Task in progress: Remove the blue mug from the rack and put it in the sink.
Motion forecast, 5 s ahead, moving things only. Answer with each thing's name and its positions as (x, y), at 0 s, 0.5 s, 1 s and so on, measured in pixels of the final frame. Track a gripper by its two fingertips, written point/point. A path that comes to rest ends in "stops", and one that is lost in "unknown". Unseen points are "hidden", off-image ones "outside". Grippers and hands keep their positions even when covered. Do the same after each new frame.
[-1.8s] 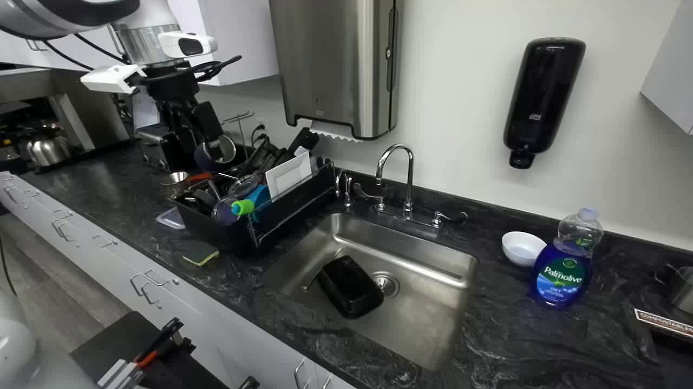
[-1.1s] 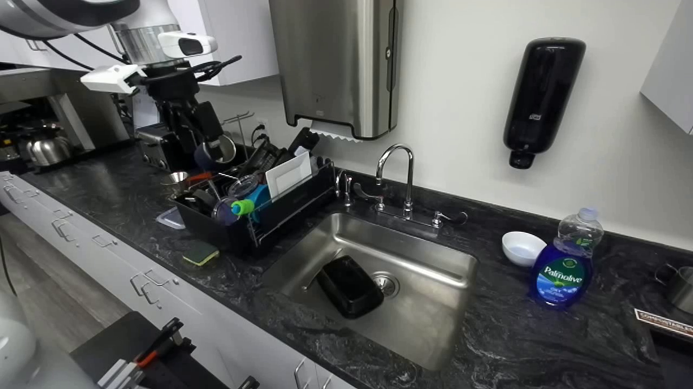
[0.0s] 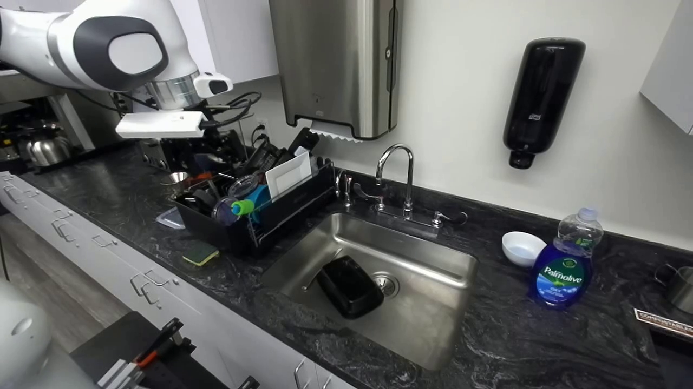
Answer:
gripper: (238, 174)/(200, 176) (233, 163)/(196, 169) (236, 158)/(200, 166) (242, 156)/(209, 165) (242, 155)/(209, 163) (239, 154)/(206, 162) (218, 152)/(187, 162) (217, 155)/(188, 167) (219, 157)/(191, 169) (224, 151)/(197, 162) (219, 154)/(198, 162)

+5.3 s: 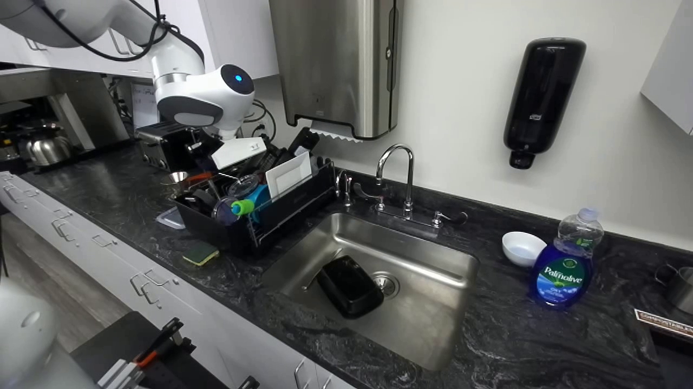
blue metal mug: (219, 151) (219, 151) (213, 149) (198, 152) (198, 158) (229, 164) (273, 171) (322, 195) (337, 207) (344, 215) (349, 223)
gripper: (215, 156)/(201, 162) (208, 158)/(206, 159) (202, 154)/(200, 155) (179, 157)/(177, 159) (177, 167)/(174, 168) (212, 158)/(210, 159) (257, 170)/(254, 171) (307, 196)/(304, 197) (324, 208)/(322, 208) (325, 208)/(322, 208) (327, 214)/(325, 214)

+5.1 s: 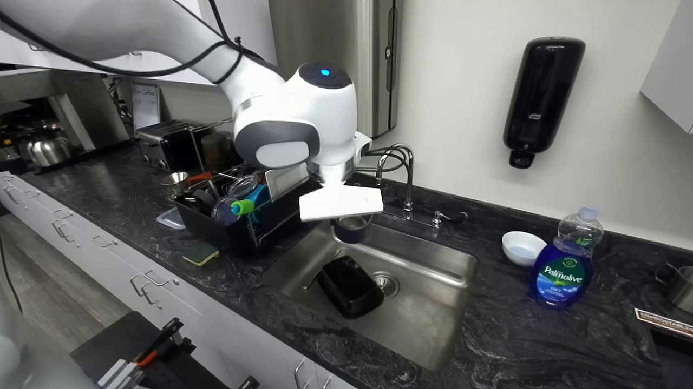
blue metal mug: (351, 225) (366, 253) (381, 270) (396, 269) (404, 279) (400, 297) (397, 312) (398, 319) stops
gripper: (337, 222)/(334, 222) (362, 254)/(359, 255) (364, 258)/(362, 258) (380, 255)/(378, 254) (393, 272)/(391, 271) (388, 288)/(386, 287) (385, 305)/(383, 304) (386, 311)/(384, 310) (391, 308)/(385, 306) (405, 304)/(382, 296) (419, 261)/(387, 254)

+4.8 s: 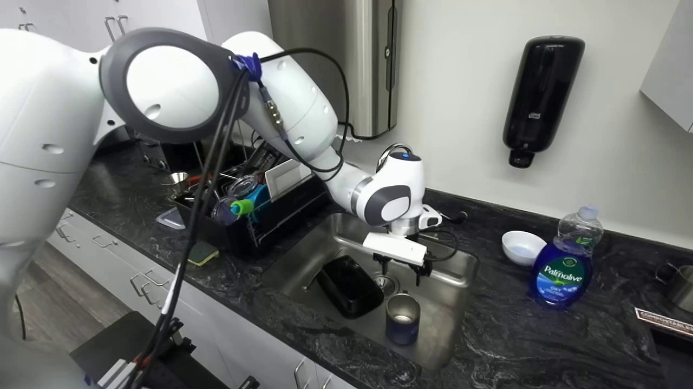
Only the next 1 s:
gripper: (418, 284)/(387, 276) (407, 230)/(374, 224) (359, 209)/(326, 201)

